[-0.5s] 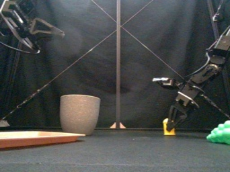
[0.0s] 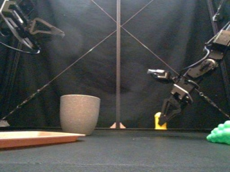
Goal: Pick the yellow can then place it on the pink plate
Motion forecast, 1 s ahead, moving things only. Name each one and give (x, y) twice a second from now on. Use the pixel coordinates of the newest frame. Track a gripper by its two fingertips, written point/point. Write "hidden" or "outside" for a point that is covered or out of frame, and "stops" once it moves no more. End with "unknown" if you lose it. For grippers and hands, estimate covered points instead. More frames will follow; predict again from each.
yellow can: (161, 121) (119, 94) (61, 102)
left gripper: (64, 34)/(63, 36) (65, 37)/(64, 39) (65, 42)/(64, 44)
right gripper: (160, 124)/(163, 123) (119, 95)/(122, 94) (58, 104)/(64, 105)

